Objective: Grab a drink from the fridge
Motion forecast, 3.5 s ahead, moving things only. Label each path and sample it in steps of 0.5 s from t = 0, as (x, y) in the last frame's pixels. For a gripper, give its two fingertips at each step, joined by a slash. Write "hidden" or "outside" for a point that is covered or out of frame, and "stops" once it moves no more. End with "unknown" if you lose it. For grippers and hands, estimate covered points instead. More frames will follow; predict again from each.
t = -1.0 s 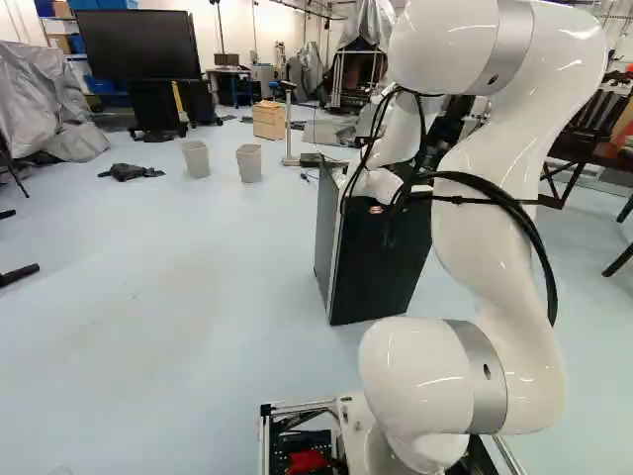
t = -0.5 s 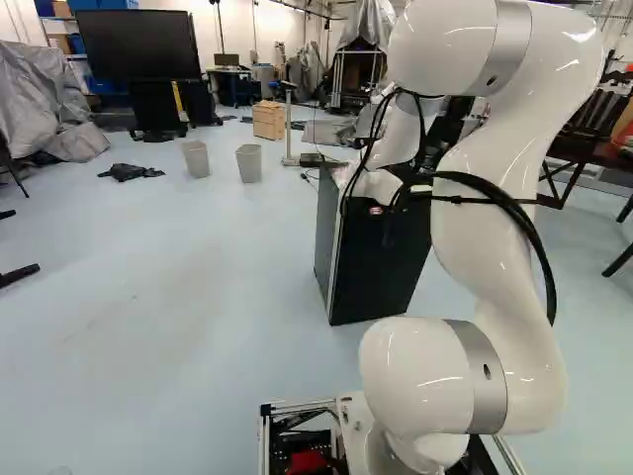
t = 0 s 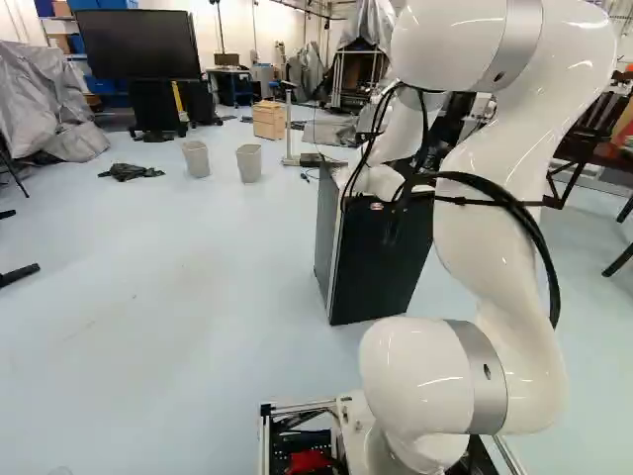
black robot gripper: (417, 127)/(451, 129) (417, 126)/(452, 127) (417, 124)/(453, 126) (415, 127)/(452, 129) (412, 136)/(450, 138) (409, 144)/(448, 147) (409, 160)/(450, 163) (411, 173)/(454, 176)

